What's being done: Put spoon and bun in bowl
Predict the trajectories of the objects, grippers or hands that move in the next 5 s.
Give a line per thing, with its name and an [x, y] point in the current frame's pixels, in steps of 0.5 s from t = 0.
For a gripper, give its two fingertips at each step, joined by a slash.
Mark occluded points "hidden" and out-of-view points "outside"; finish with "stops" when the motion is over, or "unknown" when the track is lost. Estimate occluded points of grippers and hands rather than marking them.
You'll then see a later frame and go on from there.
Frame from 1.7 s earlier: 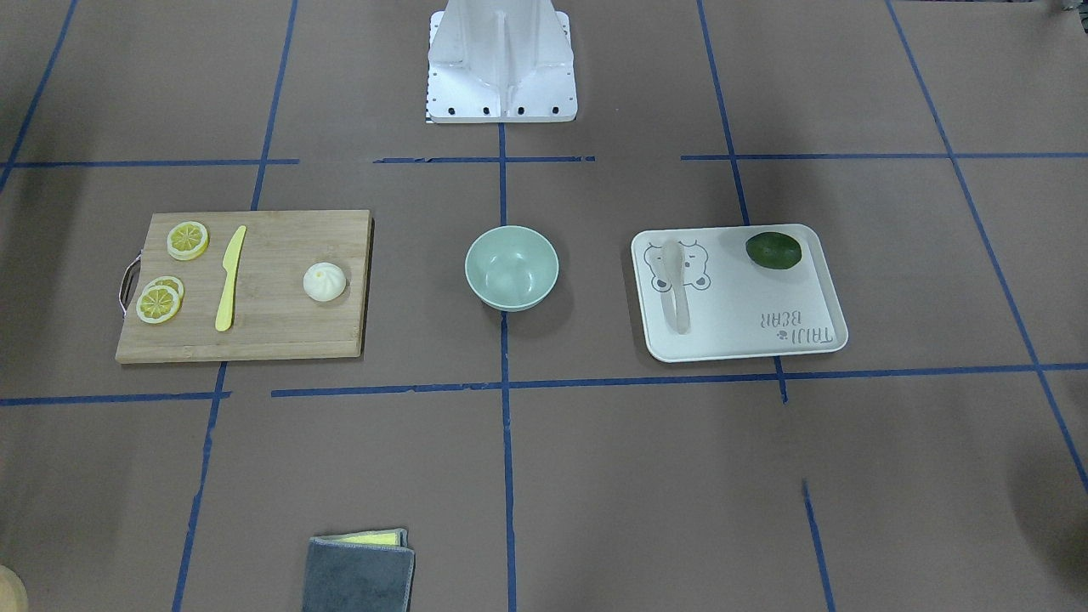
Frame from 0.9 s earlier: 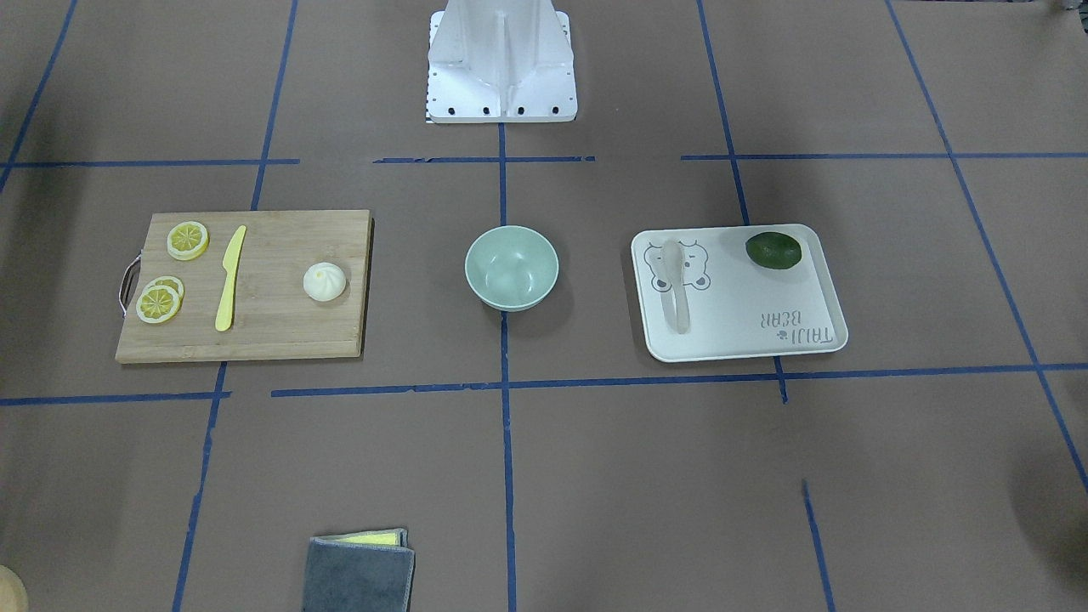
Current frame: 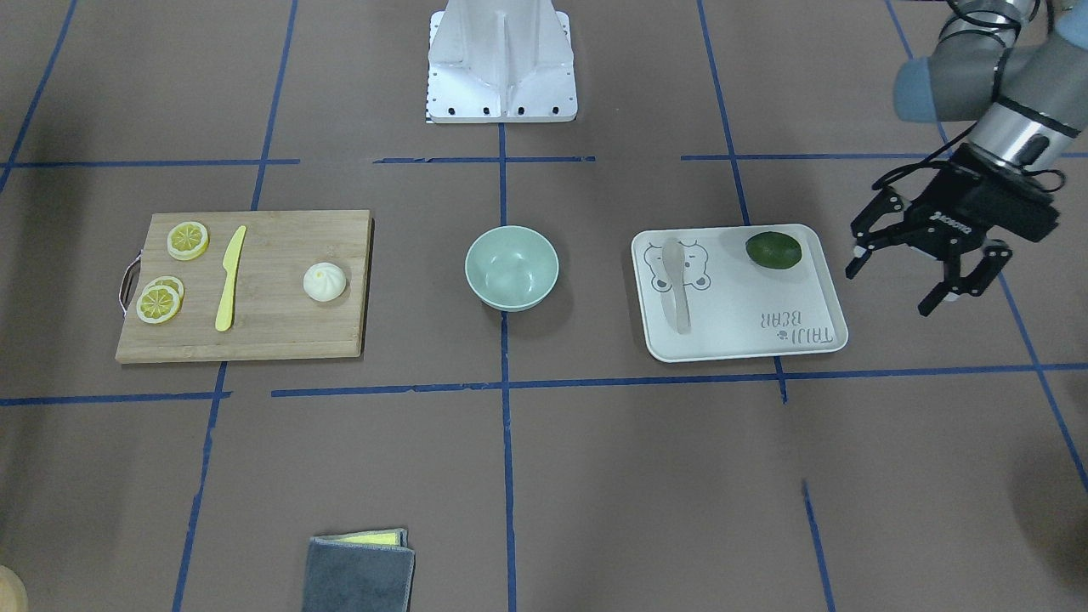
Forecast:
white soup spoon: [675, 280] [675, 280] [675, 280] [675, 280] [670, 280] [650, 280] [620, 283] [582, 287] [547, 288] [525, 289] [525, 289]
robot's left gripper: [921, 311]/[852, 277] [776, 306]/[713, 292] [705, 290]/[654, 288] [699, 296]/[657, 295] [689, 299]/[666, 298] [665, 290]/[655, 290] [617, 289]/[607, 291] [548, 284]/[539, 287] [537, 278]/[523, 282] [591, 258]/[530, 258] [729, 296]/[660, 277]
robot's right gripper: outside outside outside outside outside outside outside outside outside outside [17, 231]/outside

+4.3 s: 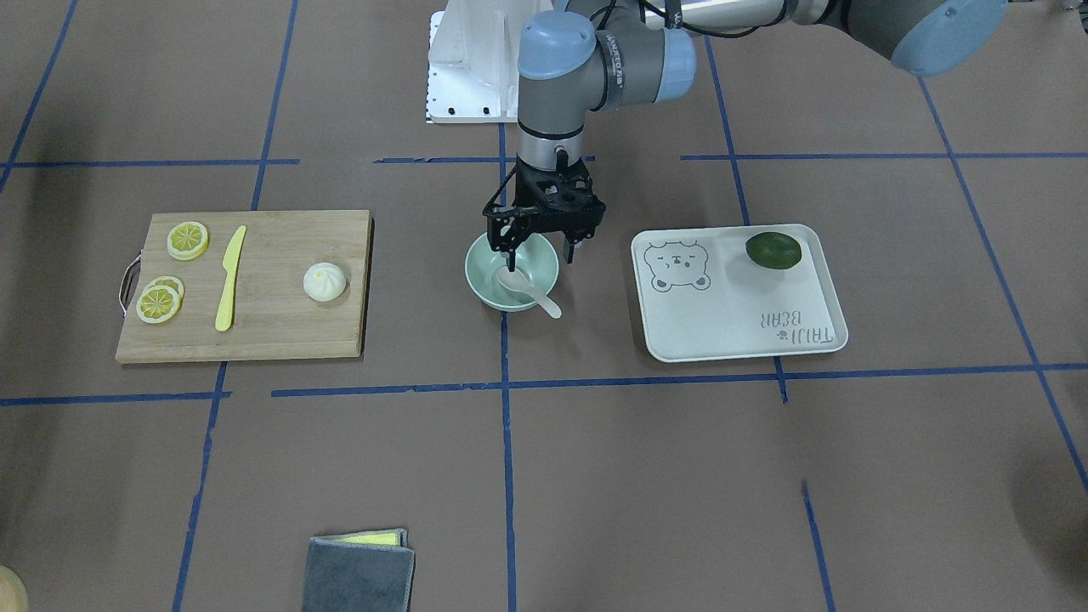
round white bun: [325, 282] [325, 282] [325, 282] [325, 282] [325, 282] [325, 282] [325, 282] [325, 282] [325, 282] [390, 277] [460, 271]
robot's left gripper: [562, 264]/[517, 270] [665, 277]/[599, 264] [870, 308]/[796, 284] outside/[1015, 275] outside stops
robot's right gripper: outside outside [128, 249]/[56, 271] [292, 260]/[220, 273] [360, 260]/[292, 268] [361, 292]/[297, 299] [350, 299]/[295, 306] [350, 295]/[299, 301] [337, 295]/[330, 296] [379, 284]/[373, 285] [477, 274]/[472, 274]

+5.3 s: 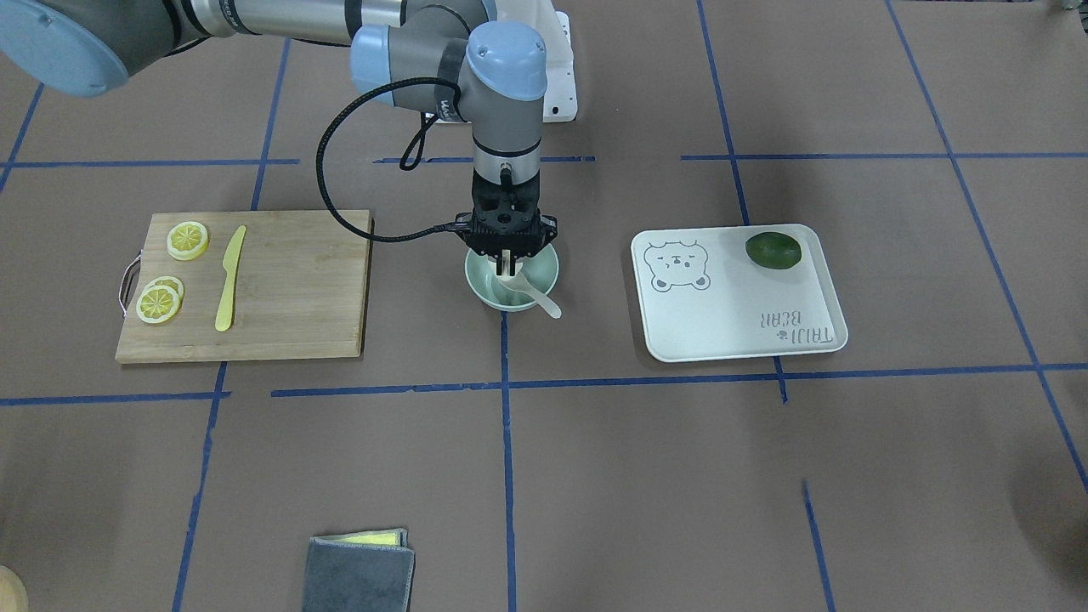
robot's right gripper: [510, 280]/[502, 279] [526, 280]/[487, 279] [426, 309]/[353, 318] [178, 336]/[95, 362] outside outside outside stops

